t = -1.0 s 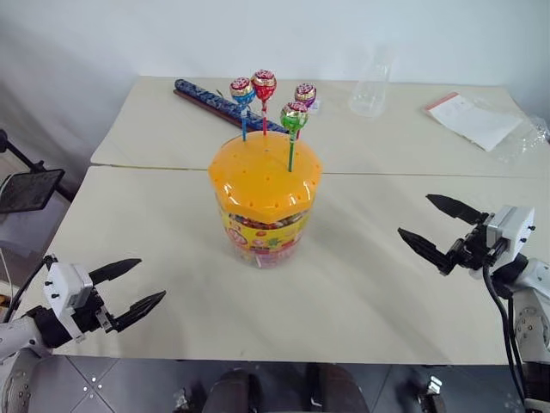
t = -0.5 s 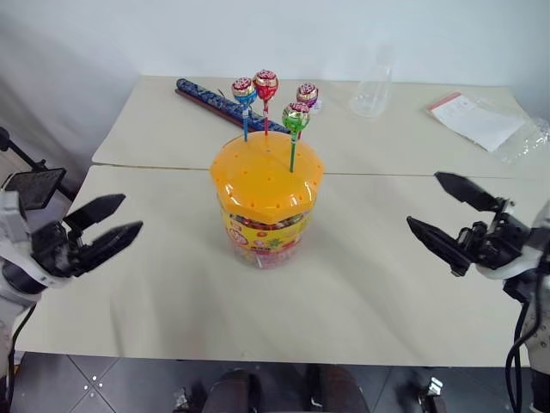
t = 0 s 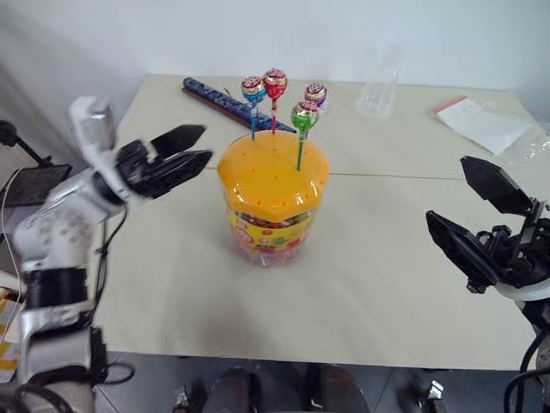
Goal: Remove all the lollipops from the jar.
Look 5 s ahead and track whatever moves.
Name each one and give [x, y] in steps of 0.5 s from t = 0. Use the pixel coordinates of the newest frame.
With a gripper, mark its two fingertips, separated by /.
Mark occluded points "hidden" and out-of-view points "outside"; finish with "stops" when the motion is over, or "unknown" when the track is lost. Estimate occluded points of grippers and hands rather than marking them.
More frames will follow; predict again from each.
blue lollipop: [253, 106] [253, 106] [150, 68] [117, 251] [121, 255] [124, 259] [126, 261] [126, 261] hidden [115, 268] [125, 260]
red lollipop: [274, 100] [273, 100] [260, 99] [281, 97] [279, 97] [276, 97] [277, 96] [276, 96] [277, 97] [162, 50] [149, 268]
green lollipop: [303, 133] [302, 133] [290, 136] [312, 135] [312, 134] [311, 133] [309, 132] [306, 132] [307, 135] [284, 136] [309, 136]
purple lollipop: [313, 109] [311, 109] [297, 110] [317, 108] [315, 108] [314, 108] [313, 108] [313, 108] [310, 108] [290, 108] [315, 108]
left gripper: [206, 127]/[213, 152] [252, 120]/[259, 127] [161, 81]/[164, 83] [118, 256]/[121, 259] [176, 196]/[179, 201] [235, 137]/[238, 144] [270, 102]/[272, 108] [260, 106]/[264, 120] [283, 100]/[285, 108] [168, 49]/[171, 52] [152, 264]/[156, 267]
right gripper: [462, 158]/[427, 212] [449, 147]/[406, 197] [423, 161]/[388, 225] [376, 237]/[377, 307] [432, 205]/[417, 266] [488, 173]/[456, 225] [522, 161]/[481, 209] [521, 185]/[485, 239] [524, 188]/[488, 244] [444, 191]/[429, 274] [366, 213]/[370, 281]

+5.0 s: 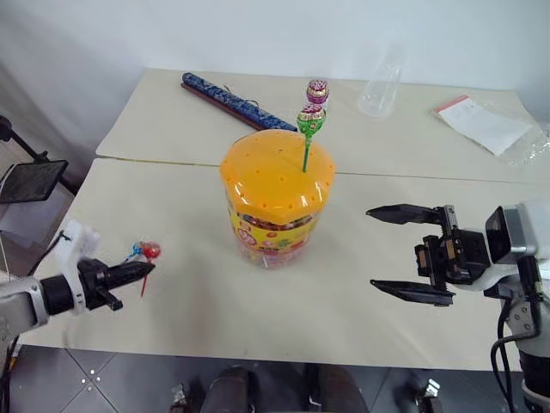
blue lollipop: [125, 260] [123, 262] [114, 268] [113, 268] [124, 266] [113, 270] [115, 268] stops
red lollipop: [149, 268] [174, 284] [175, 280] [179, 280] [191, 275] [179, 280] [181, 278] stops
green lollipop: [309, 136] [301, 134] [287, 134] [285, 133] [434, 170] [450, 253] [451, 257] stops
purple lollipop: [315, 108] [308, 107] [293, 107] [291, 107] [321, 109] [292, 108] [297, 109] [302, 110] [377, 141] [467, 225] [473, 258]
left gripper: [152, 264]/[156, 267] [136, 230]/[156, 252] [144, 182]/[146, 220] [157, 173]/[159, 213] [187, 185]/[188, 234] [205, 191]/[204, 246] [187, 171]/[192, 214] [170, 151]/[180, 182] [192, 163]/[196, 205] [224, 196]/[219, 252] [225, 205]/[219, 259]
right gripper: [366, 213]/[370, 281] [368, 174]/[362, 230] [293, 134]/[280, 184] [278, 154]/[276, 160] [437, 186]/[434, 190] [454, 251]/[447, 262] [370, 182]/[364, 193] [287, 114]/[282, 124] [364, 141]/[360, 146] [462, 224]/[456, 232] [476, 256]/[466, 269]

